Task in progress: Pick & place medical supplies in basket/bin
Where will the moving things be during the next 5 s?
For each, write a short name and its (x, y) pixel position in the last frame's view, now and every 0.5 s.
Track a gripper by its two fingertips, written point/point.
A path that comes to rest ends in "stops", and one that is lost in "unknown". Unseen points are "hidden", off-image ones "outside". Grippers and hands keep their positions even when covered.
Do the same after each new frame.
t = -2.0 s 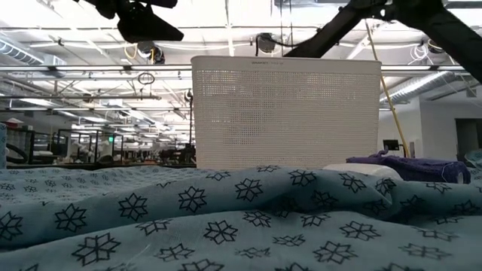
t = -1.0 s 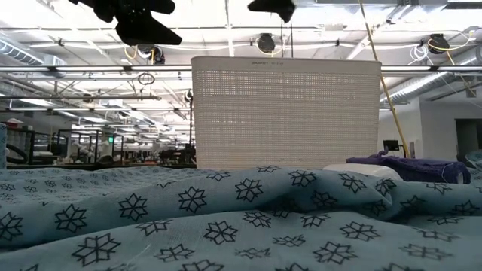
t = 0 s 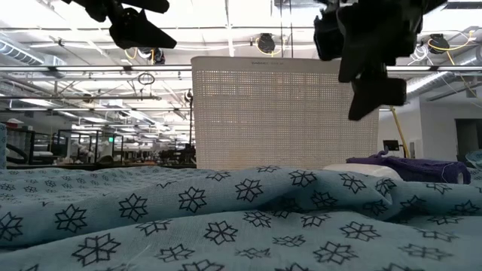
white gauze roll: (361, 175) (363, 176) (365, 176) (366, 177) hidden hidden hidden hidden hidden (348, 8) hidden
blue snowflake-patterned gown: (241, 218) (238, 219) (236, 219) (236, 217) (247, 205) (259, 193) (259, 186) (253, 183) (256, 177) (265, 161) (259, 146)
left gripper: (176, 44)/(169, 8) (175, 46)/(168, 10) (174, 48)/(167, 12) (173, 50)/(165, 14) (172, 51)/(164, 14) (171, 52)/(163, 14) (171, 61)/(163, 32) (170, 75)/(163, 62) (167, 97)/(161, 93) (156, 128)/(148, 125) (138, 168)/(112, 164)
right gripper: (350, 119)/(341, 81) (354, 142)/(351, 116) (358, 166)/(361, 152) (363, 178)/(370, 175) (368, 146)/(376, 144) (373, 114)/(382, 114) (374, 101)/(384, 101) (373, 99)/(384, 101) (365, 69)/(374, 67) (350, 11)/(354, 0) outside

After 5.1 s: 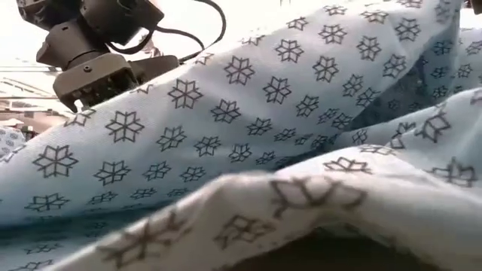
white gauze roll: hidden (405, 41) (429, 79) (404, 40) (374, 18) (337, 25) (321, 25) (318, 21) (316, 18) hidden hidden
blue snowflake-patterned gown: (264, 151) (249, 157) (237, 162) (237, 161) (237, 161) (237, 162) (237, 164) (237, 167) (243, 169) (259, 163) (241, 154)
left gripper: (139, 181)/(109, 177) (113, 143)/(102, 142) (94, 139)/(84, 138) (80, 132)/(70, 131) (78, 130)/(68, 129) (95, 137)/(84, 135) (98, 143)/(87, 142) (92, 149)/(80, 148) (77, 157)/(66, 156) (54, 168)/(43, 166) (121, 162)/(111, 160)
right gripper: outside (380, 37)/(395, 47) (409, 78)/(426, 85) (390, 35)/(404, 42) (364, 11)/(377, 20) (326, 17)/(339, 29) (309, 17)/(322, 31) (307, 13)/(319, 27) (305, 15)/(316, 28) (297, 41)/(307, 51) (263, 75)/(274, 82)

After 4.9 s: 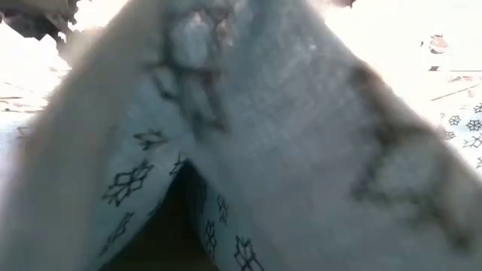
blue snowflake-patterned gown: (241, 154) (241, 154) (241, 154) (241, 154) (241, 154) (241, 154) (241, 154) (241, 154) (241, 153) (246, 160) (260, 184)
left gripper: (120, 162)/(110, 160) (124, 162)/(113, 160) (124, 162)/(114, 160) (124, 162)/(114, 160) (125, 135)/(116, 126) (127, 102)/(118, 83) (130, 76)/(122, 49) (133, 88)/(120, 64) (134, 123)/(112, 115) (142, 159)/(120, 161) (139, 169)/(130, 169)
right gripper: (264, 68)/(275, 75) (260, 102)/(272, 107) (254, 118)/(274, 122) (252, 114)/(275, 118) (289, 103)/(306, 97) (336, 89)/(344, 71) (388, 88)/(388, 62) (445, 137)/(437, 120) (460, 171)/(451, 164) (449, 143)/(448, 139) (433, 68)/(441, 69)

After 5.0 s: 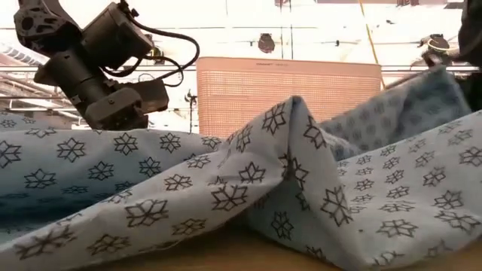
left gripper: (139, 169)/(130, 169) (137, 161)/(128, 163) stops
right gripper: (433, 68)/(441, 69) (429, 107)/(440, 107) (451, 153)/(461, 150) (444, 134)/(453, 132) (426, 94)/(433, 94) (402, 64)/(409, 66) (428, 40)/(437, 37) outside outside (429, 124)/(418, 105) (395, 150)/(384, 133)

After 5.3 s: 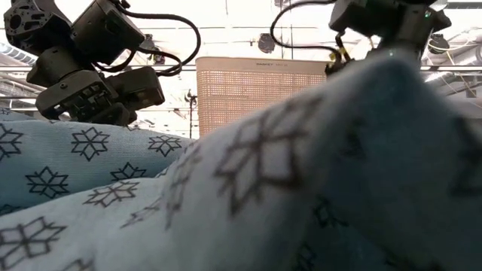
blue snowflake-patterned gown: (262, 184) (262, 184) (262, 185) (257, 177) (252, 166) (252, 166) (252, 166) (253, 166) (254, 166) stops
white perforated plastic basket: (288, 120) (288, 120) (288, 120) (288, 120) (288, 120) (288, 120) (288, 120) (287, 120) (284, 120) (281, 120) (274, 119)
right gripper: (369, 169)/(358, 154) (361, 180)/(352, 168) (361, 183)/(354, 180) (365, 149)/(363, 145) (348, 72)/(356, 71) (310, 28)/(319, 32) (300, 42)/(309, 46) (297, 68)/(307, 72) (297, 89)/(308, 92) (297, 109)/(309, 113) (290, 126)/(303, 129)

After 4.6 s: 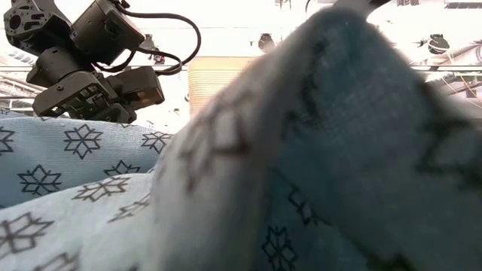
blue snowflake-patterned gown: (256, 166) (258, 166) (260, 166) (260, 166) (260, 166) (260, 166) (260, 166) (260, 164) (261, 167) (262, 174) (262, 177)
white perforated plastic basket: (281, 120) (272, 118) (262, 118) (244, 118) (229, 116) (239, 117) (251, 118) stops
left gripper: (139, 157)/(130, 159) (140, 157)/(130, 159) (140, 157)/(131, 159) (140, 157)/(131, 159) (140, 157)/(131, 159) (140, 157)/(131, 159) (140, 157)/(131, 159) (141, 158)/(132, 160) (148, 156)/(133, 160) (158, 152)/(135, 159) (181, 121)/(148, 138)
right gripper: (297, 113)/(309, 117) (288, 129)/(302, 132) (278, 139)/(293, 142) (267, 132)/(283, 134) (258, 116)/(278, 119) (262, 124)/(284, 128) (267, 139)/(290, 143) (265, 126)/(288, 129) (274, 82)/(295, 84) (291, 23)/(310, 24) (308, 18)/(325, 0)

